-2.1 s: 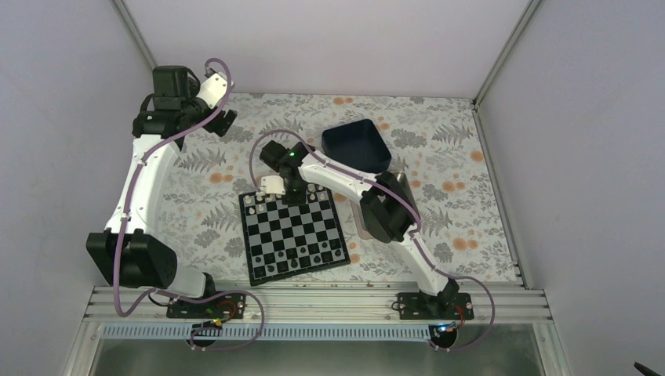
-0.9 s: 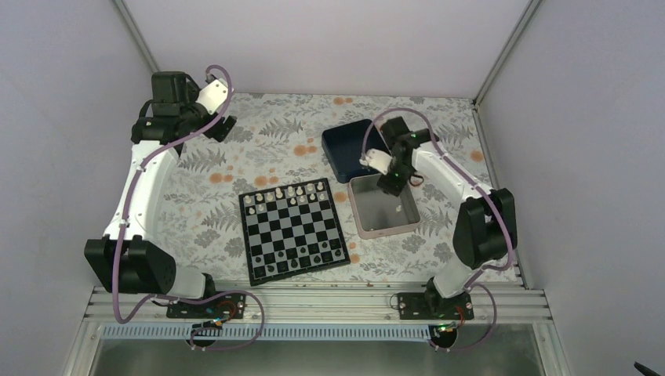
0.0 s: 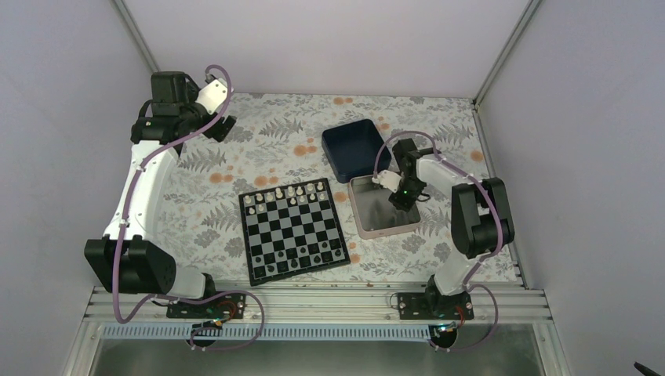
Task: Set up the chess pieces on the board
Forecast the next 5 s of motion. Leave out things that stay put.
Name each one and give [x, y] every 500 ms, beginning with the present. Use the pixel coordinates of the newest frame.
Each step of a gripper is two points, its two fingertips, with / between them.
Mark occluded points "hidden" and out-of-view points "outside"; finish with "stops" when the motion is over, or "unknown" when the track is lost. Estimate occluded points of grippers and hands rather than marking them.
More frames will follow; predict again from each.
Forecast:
white pawn: [398, 209] hidden hidden hidden hidden hidden hidden hidden [283, 204] stops
robot's left gripper: [206, 93]/[235, 118] [208, 94]/[236, 119] [211, 94]/[238, 120] [213, 101]/[240, 126] [214, 105]/[241, 130] [215, 106]/[241, 131] [215, 107]/[242, 132] [216, 107]/[242, 132] [304, 107]/[304, 108] [360, 166]/[360, 167] [355, 187]/[355, 187]
robot's right gripper: [398, 209]/[402, 203] [394, 197]/[395, 195] [301, 166]/[301, 164] [279, 200]/[279, 198] [280, 204]/[280, 202] [282, 204]/[282, 202] [282, 204]/[282, 197] [307, 179]/[310, 168] [391, 203]/[392, 203] [423, 209]/[424, 208] [412, 171]/[413, 171]

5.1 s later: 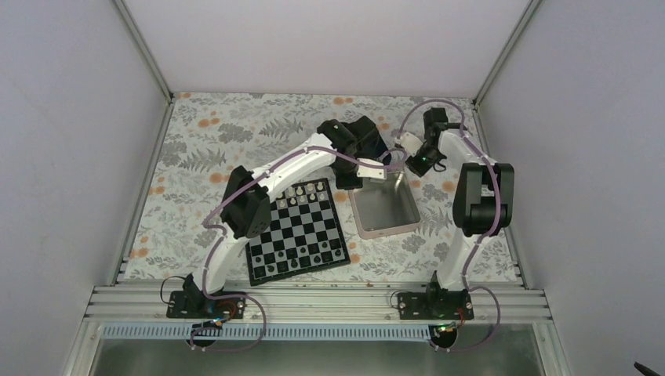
metal tin with pink rim: [383, 205] [384, 210] [386, 216] [387, 223] [386, 227] [386, 230] [386, 228] [386, 228] [386, 229] [386, 230] [387, 223]
robot's left gripper: [355, 187]/[355, 187] [350, 195]/[350, 195] [348, 198]/[348, 198] [360, 190]/[360, 191] [366, 186]/[366, 186] [370, 179]/[370, 180] [376, 189]/[376, 189] [373, 190]/[373, 190] [369, 185]/[369, 185] [367, 183]/[367, 183] [368, 156]/[368, 156]
robot's right gripper: [412, 170]/[413, 169] [402, 166]/[402, 166] [401, 175]/[402, 175] [407, 195]/[408, 195] [422, 191]/[422, 190] [393, 246]/[393, 246] [391, 269]/[391, 268] [398, 264]/[398, 263] [395, 250]/[396, 250] [387, 233]/[387, 232] [391, 258]/[391, 258]

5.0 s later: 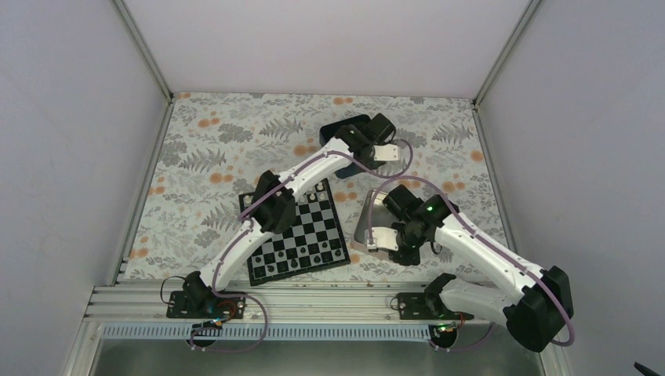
metal tin with pink rim: [387, 223] [387, 221] [390, 205] [394, 189] [395, 178] [393, 178] [391, 177] [385, 187] [377, 200] stops
robot's left gripper: [368, 156]/[368, 156] [357, 144]/[357, 144] [350, 124]/[350, 124] [352, 130]/[353, 130] [353, 136]/[353, 136] [336, 118]/[336, 118] [306, 114]/[306, 115] [284, 118]/[284, 118] [291, 116]/[291, 116] [364, 128]/[364, 128] [369, 157]/[369, 157]
robot's right gripper: [391, 258]/[391, 257] [394, 265]/[393, 265] [410, 266]/[410, 265] [416, 235]/[416, 234] [429, 180]/[430, 179] [392, 160]/[392, 160] [362, 163]/[363, 163] [356, 198]/[356, 197] [376, 222]/[376, 221] [393, 248]/[393, 247] [395, 241]/[395, 240]

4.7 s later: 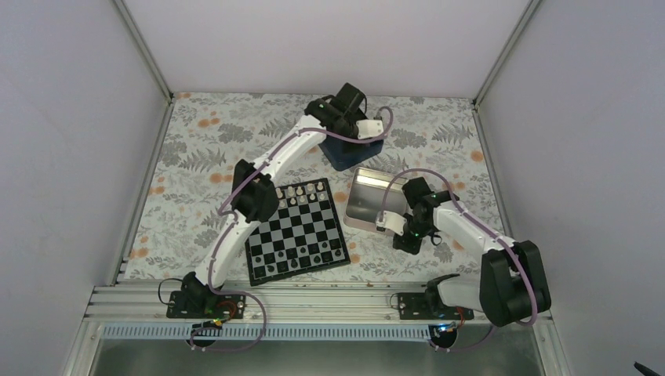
metal tin with pink rim: [376, 200] [376, 200] [378, 197] [380, 198] [388, 199] stops
robot's left gripper: [368, 146]/[368, 146] [368, 161]/[368, 162] [364, 163]/[364, 164] [354, 182]/[354, 182] [354, 208]/[354, 208] [362, 222]/[362, 222] [360, 169]/[352, 201] [285, 105]/[295, 141] [215, 97]/[238, 125] [208, 101]/[232, 128] [209, 102]/[233, 129]
robot's right gripper: [395, 247]/[395, 246] [394, 239]/[394, 239] [395, 235]/[395, 234] [406, 223]/[406, 222] [421, 193]/[422, 192] [418, 183]/[419, 182] [406, 177]/[417, 164] [395, 180]/[407, 167] [390, 180]/[400, 170] [390, 181]/[397, 173] [392, 177]/[394, 175]

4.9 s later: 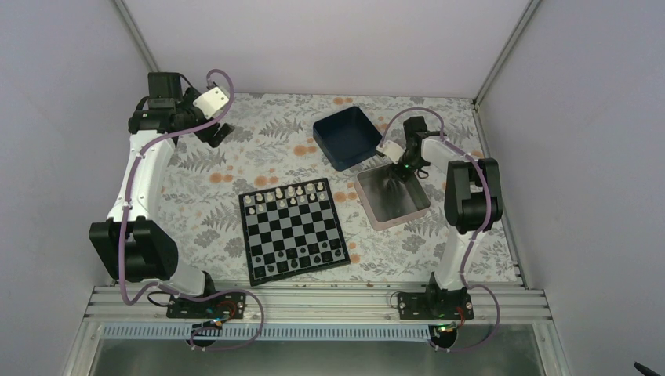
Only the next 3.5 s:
robot's left gripper: [209, 102]/[233, 128] [203, 107]/[227, 133] [187, 105]/[215, 130] [174, 108]/[205, 129] [173, 114]/[204, 134] [168, 117]/[199, 136] stops
robot's right gripper: [392, 178]/[395, 174] [393, 178]/[393, 177] [335, 167]/[335, 165] [275, 199]/[275, 197] [273, 208]/[273, 207] [270, 206]/[270, 205] [270, 209]/[271, 202] [270, 192]/[272, 169]

